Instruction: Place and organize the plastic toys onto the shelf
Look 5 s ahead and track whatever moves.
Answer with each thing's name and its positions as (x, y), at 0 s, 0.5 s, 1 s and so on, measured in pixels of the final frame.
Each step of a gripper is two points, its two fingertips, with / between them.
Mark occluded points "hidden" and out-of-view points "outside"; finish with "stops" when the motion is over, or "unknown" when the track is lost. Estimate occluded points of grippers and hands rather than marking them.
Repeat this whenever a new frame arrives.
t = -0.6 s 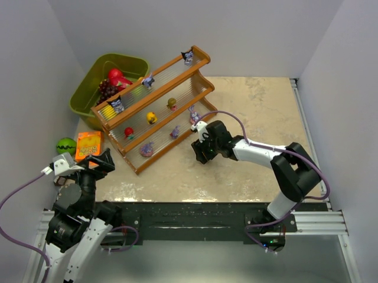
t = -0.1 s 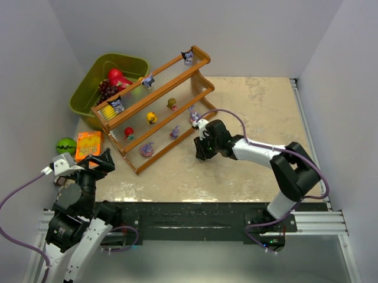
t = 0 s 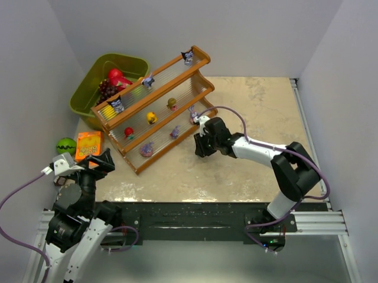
robot's right gripper: (197, 152)/(201, 150) (193, 119)/(199, 118) (191, 98)/(196, 97) (192, 93)/(198, 92) (191, 92)/(196, 92) (190, 93)/(195, 92) (189, 92)/(194, 91) (189, 92)/(196, 91) (187, 91)/(195, 90) (186, 93)/(195, 92) (186, 88)/(196, 87)

